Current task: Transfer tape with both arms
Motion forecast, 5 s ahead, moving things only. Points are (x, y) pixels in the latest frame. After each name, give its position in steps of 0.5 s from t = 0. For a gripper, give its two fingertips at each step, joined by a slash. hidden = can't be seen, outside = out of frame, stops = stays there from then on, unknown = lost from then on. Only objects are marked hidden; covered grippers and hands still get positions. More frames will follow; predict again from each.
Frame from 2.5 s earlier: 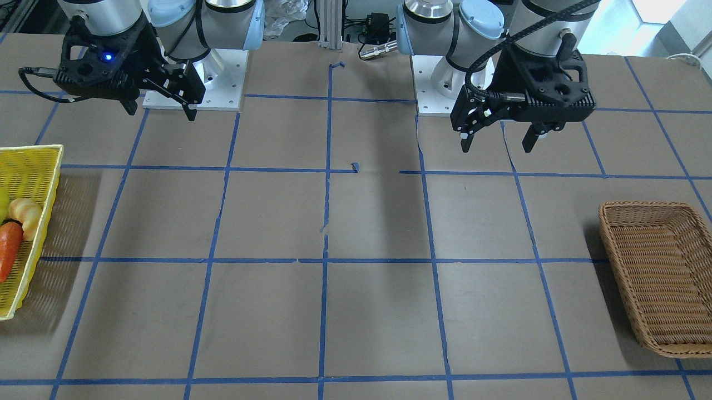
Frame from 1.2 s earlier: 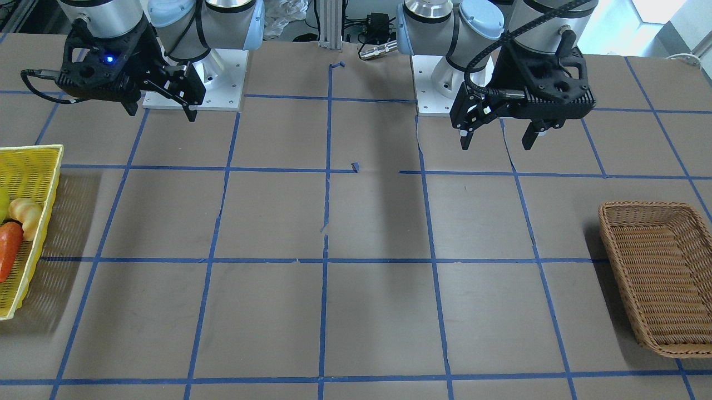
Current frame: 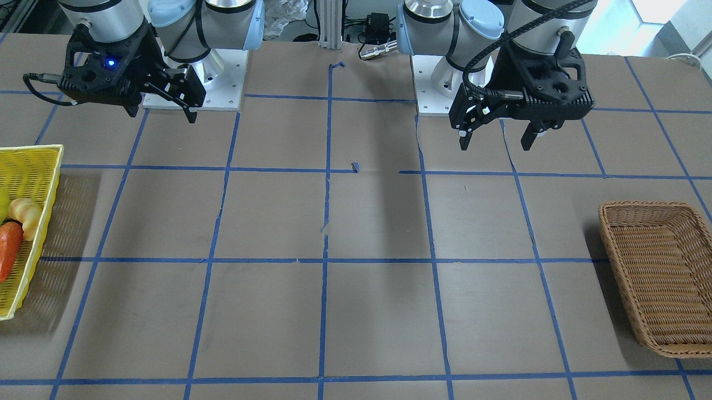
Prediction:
yellow tape roll: (1, 203) (1, 203) (1, 203) (1, 203) (1, 203) hidden hidden hidden hidden (151, 224) (262, 244)
robot's right gripper: (192, 118)/(138, 112) (141, 127)/(84, 126) (28, 145)/outside outside outside (5, 204)/outside outside outside (63, 198)/(50, 199) (191, 212)/(179, 211) (294, 236)/(284, 234)

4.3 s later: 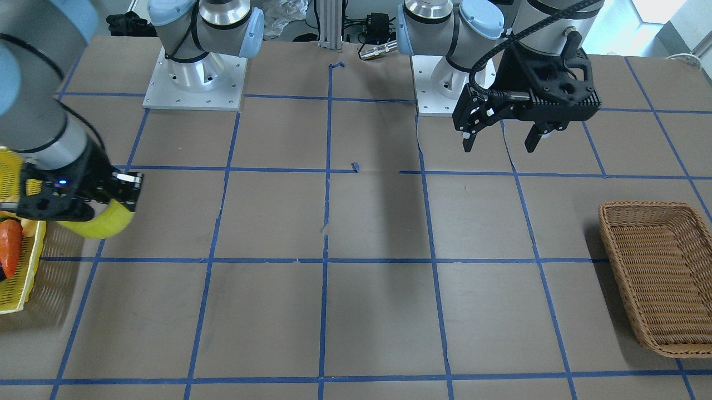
yellow tape roll: (99, 214) (215, 235) (282, 248) (311, 253) (315, 253) (317, 253) (317, 253) (317, 253) (317, 253) (323, 255) (359, 264)
robot's left gripper: (525, 148)/(468, 149) (525, 149)/(468, 150) (525, 149)/(469, 150) (524, 150)/(468, 150) (525, 149)/(468, 149) (519, 154)/(464, 154) (496, 182)/(444, 181) (410, 232)/(366, 227) (368, 254)/(327, 249) (352, 262)/(315, 258) (340, 262)/(323, 260)
robot's right gripper: (130, 205)/(117, 205) (253, 225)/(242, 224) (323, 244)/(313, 243) (341, 254)/(331, 252) (351, 253)/(324, 248) (331, 238)/(287, 229) (255, 204)/(206, 196) (210, 162)/(157, 157) (204, 147)/(149, 143) stops

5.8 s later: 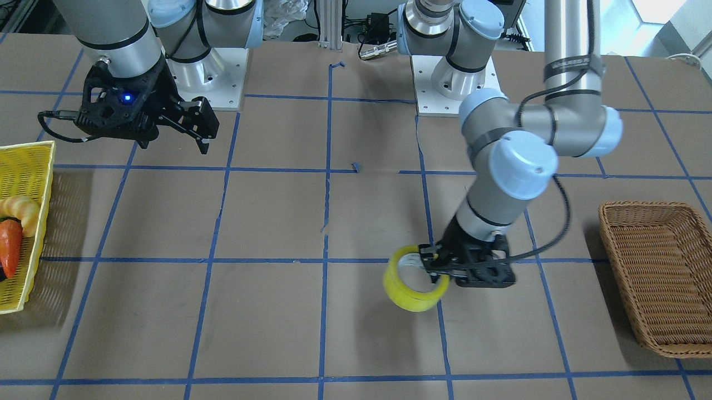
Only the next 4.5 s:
yellow tape roll: (415, 279) (506, 280) (597, 281) (665, 282) (661, 284) stops
robot's left gripper: (440, 278)/(430, 278) (590, 284)/(579, 283) (688, 280)/(677, 278) (692, 288)/(682, 286) (688, 289)/(677, 287) (701, 282)/(658, 271) (584, 242)/(532, 241) (496, 185)/(440, 180) (538, 163)/(484, 164) (531, 157)/(478, 160)

